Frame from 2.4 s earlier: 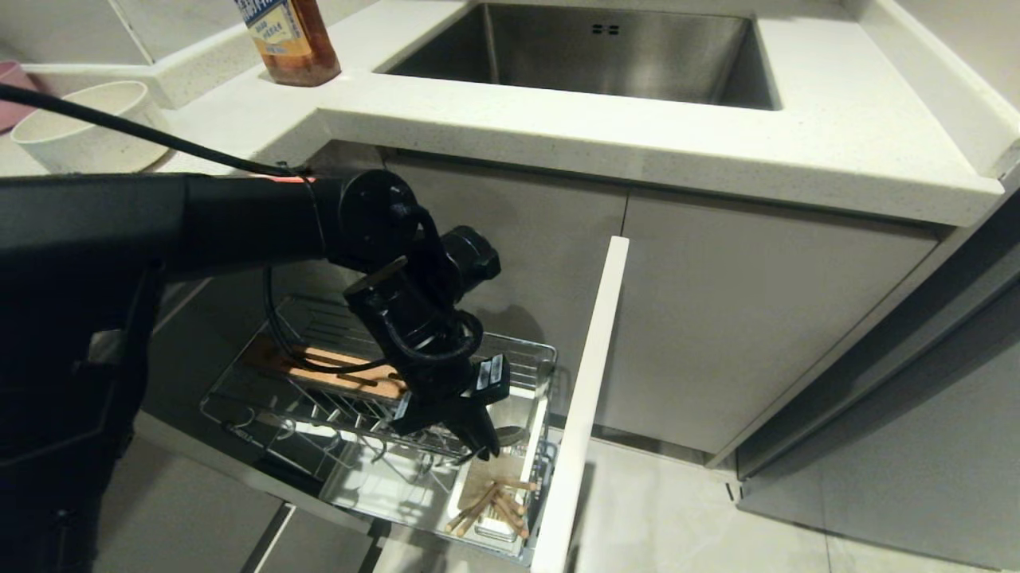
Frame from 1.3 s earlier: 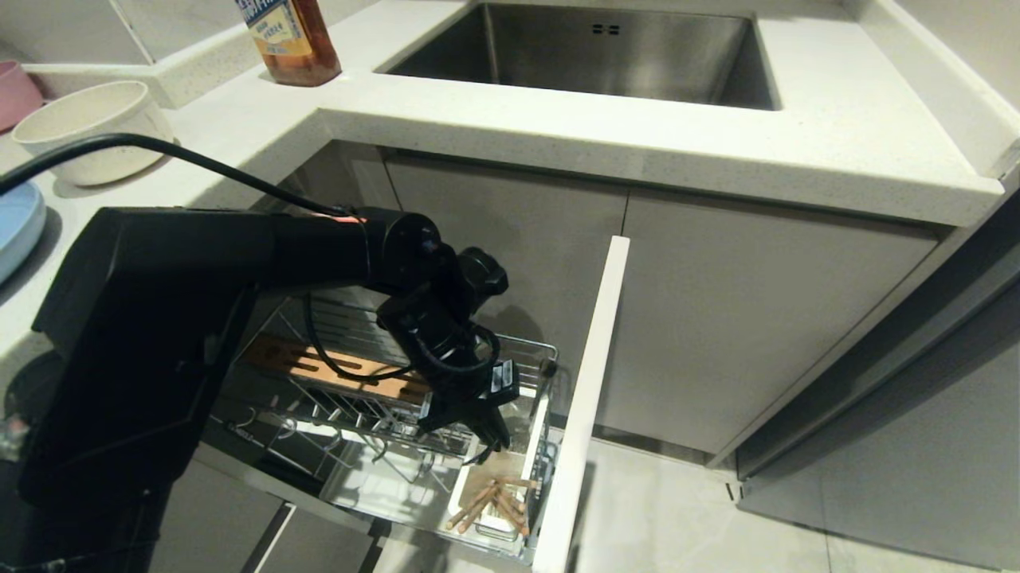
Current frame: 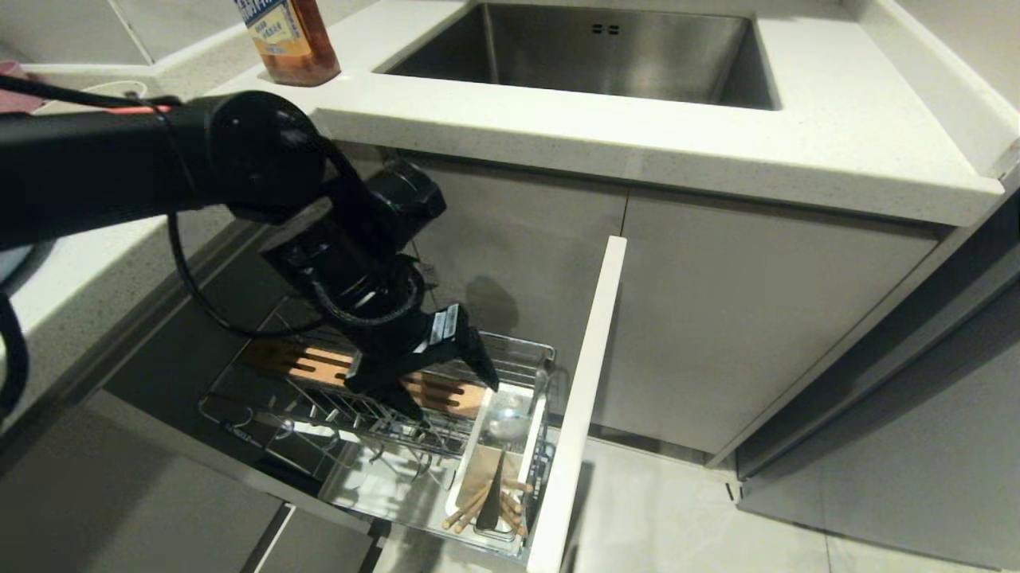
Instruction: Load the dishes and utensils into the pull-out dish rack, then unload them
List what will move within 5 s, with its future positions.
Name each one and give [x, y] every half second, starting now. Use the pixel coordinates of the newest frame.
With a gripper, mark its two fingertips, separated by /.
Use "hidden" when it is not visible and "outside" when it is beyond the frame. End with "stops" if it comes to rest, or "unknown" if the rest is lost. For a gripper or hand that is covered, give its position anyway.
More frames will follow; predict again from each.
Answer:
white bowl: [96, 134] [96, 134] [96, 134] [96, 134] [96, 134] [96, 134] [96, 134] [86, 139] [62, 154] [49, 137] [36, 117]
robot's left gripper: [425, 420]/[500, 396] [371, 361]/[372, 361] [123, 187]/[126, 186] outside [9, 83]/[88, 59] [46, 106]/[152, 74] [71, 126]/[182, 90] [91, 125]/[164, 101] [125, 110]/[127, 110] [109, 91]/[111, 91] outside

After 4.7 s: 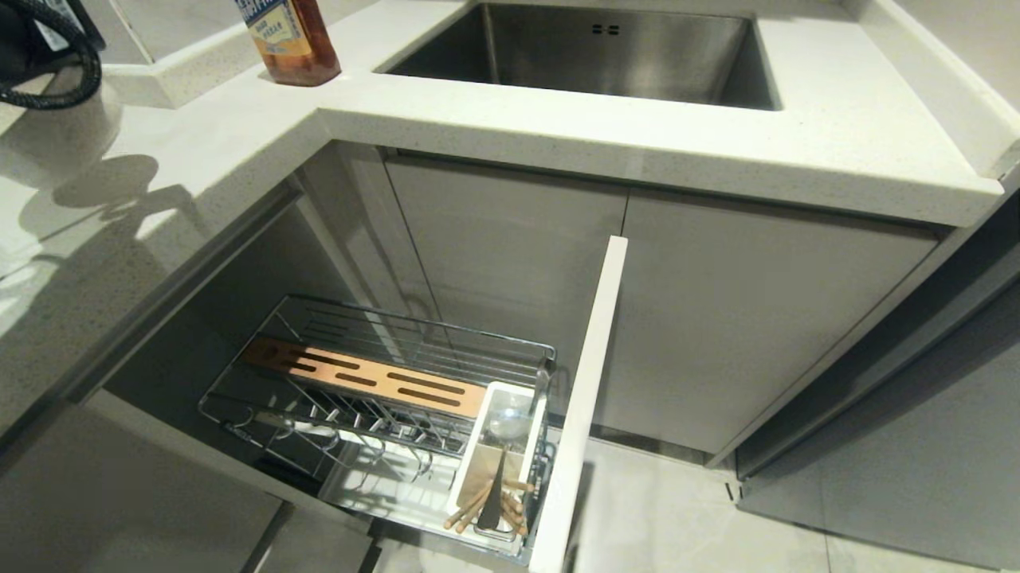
white bowl: [45, 131] [32, 110] [19, 89] [192, 141] [320, 214] [432, 290] [436, 299] [430, 293] [426, 288] [419, 289] [422, 308]
robot's left gripper: [88, 59]/[90, 59] outside outside [169, 34]/[170, 32] [334, 164]/[335, 162] [427, 236]/[428, 235] [436, 257]/[436, 256] [422, 251]/[423, 250] [414, 250]/[414, 249] [406, 256]/[406, 255] [414, 276]/[414, 275]

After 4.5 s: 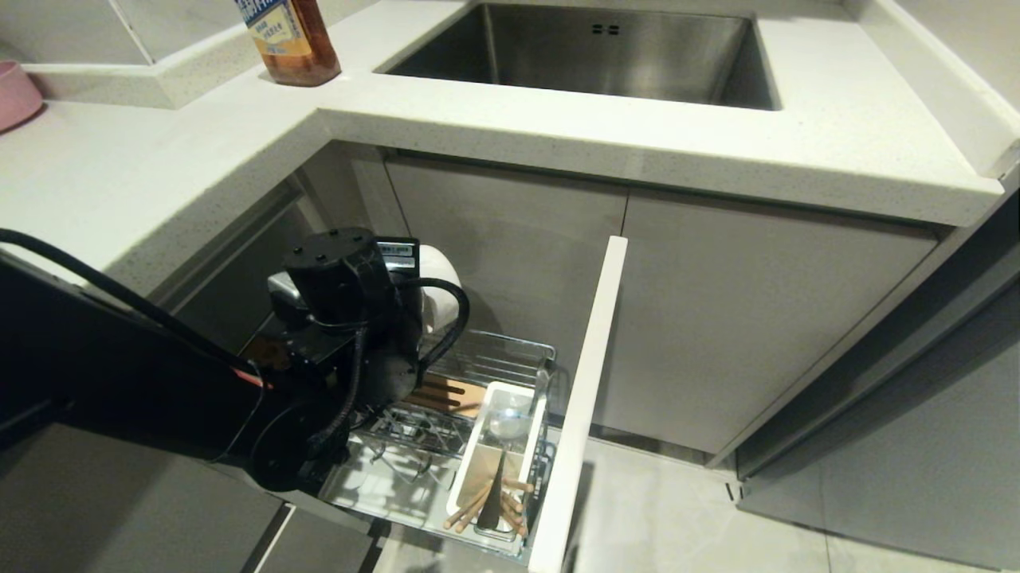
white bowl: [419, 288] [422, 307] [424, 323] [424, 319] [412, 292] [412, 280] [422, 288] [433, 303] [445, 318] [453, 331] [451, 331]
robot's left gripper: [406, 256]/[406, 255] [413, 274]/[413, 273] [420, 289]/[420, 288] [417, 287]/[417, 286] [394, 253]/[394, 252] [393, 241]/[393, 239] [400, 252]/[400, 250] [403, 263]/[403, 262] [420, 283]/[420, 282] [438, 310]/[438, 309] [432, 301]/[432, 300]

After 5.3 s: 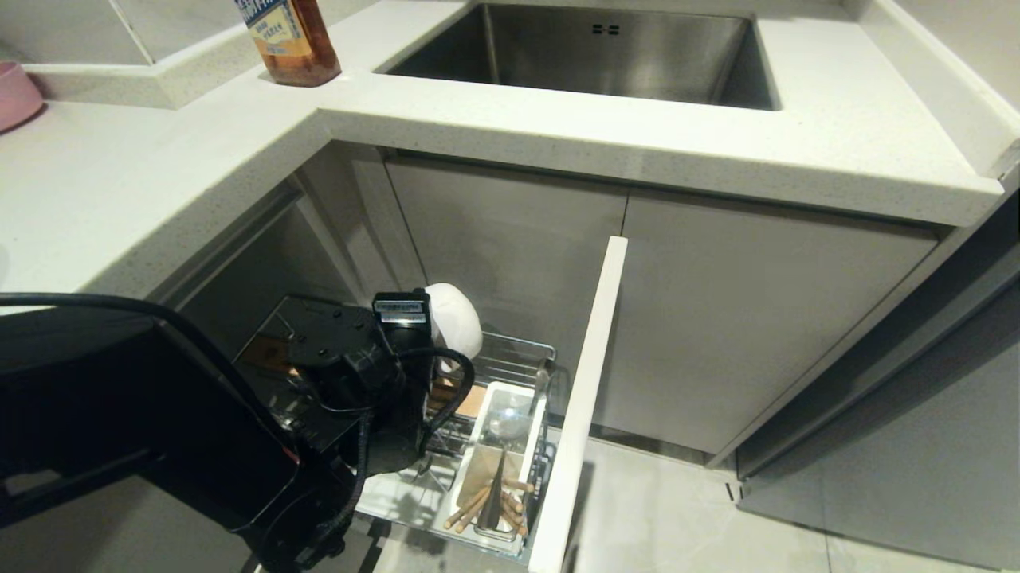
robot's left gripper: [426, 298]/[426, 297] [428, 298]/[428, 297] [427, 299]/[427, 298] [429, 301]/[429, 301] [429, 317]/[427, 292] [426, 329]/[423, 276] [416, 319]/[413, 253] [413, 314]/[411, 241] [423, 310]/[433, 264] [464, 280]/[464, 280] [441, 119]/[443, 119]

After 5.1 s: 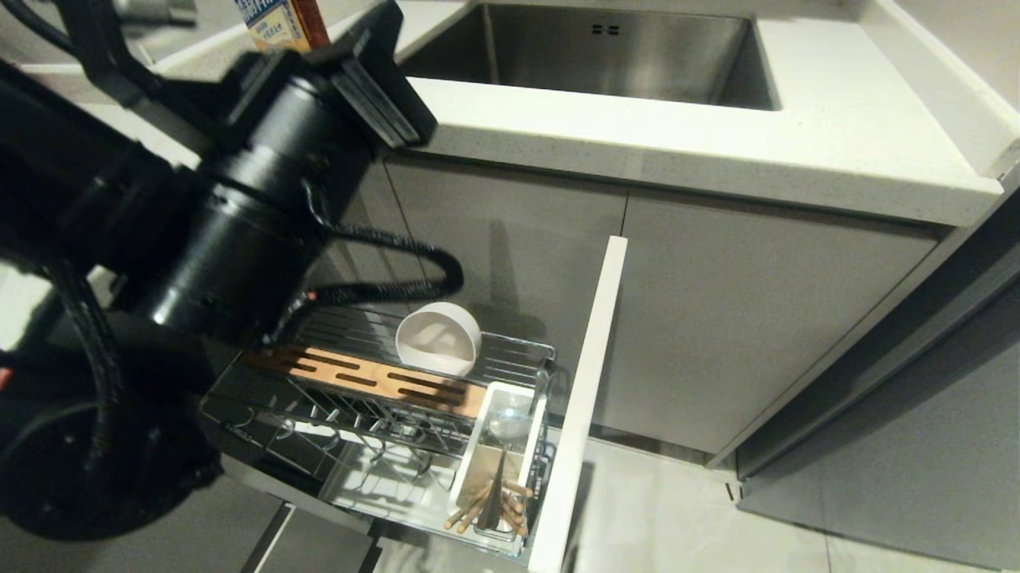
robot's left gripper: [406, 20]/[408, 19] outside outside outside outside/[2, 22] outside outside/[12, 182] outside/[6, 221] outside/[19, 239] outside outside

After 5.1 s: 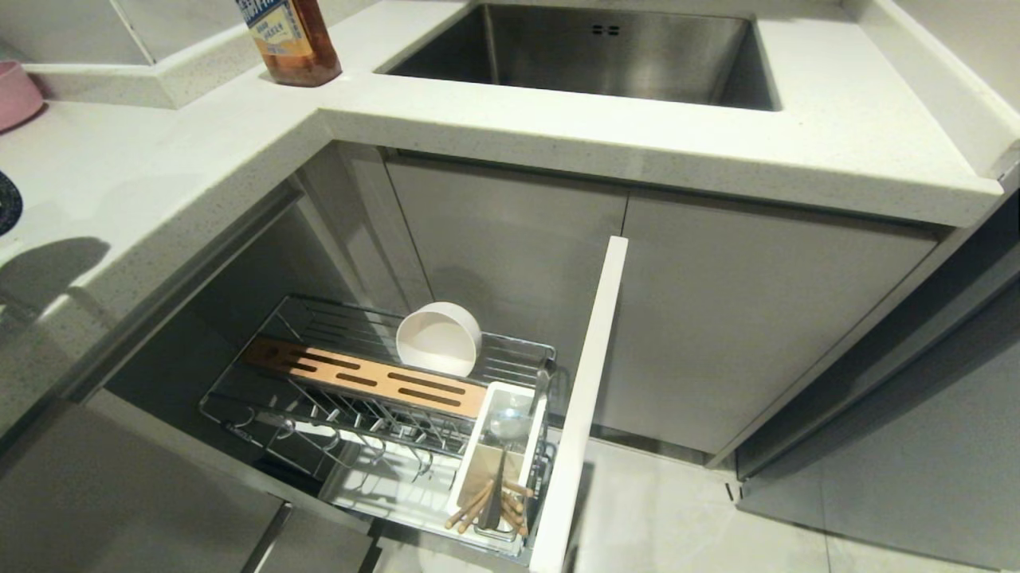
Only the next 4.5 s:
blue plate: hidden hidden hidden [102, 55] [271, 91] [368, 280] [377, 339] [394, 352] [405, 363] [412, 371]
robot's left gripper: outside outside outside outside outside [350, 166]/[351, 162] [342, 242]/[344, 239] [363, 265]/[364, 262] [368, 279]/[369, 276] [367, 291]/[368, 288]

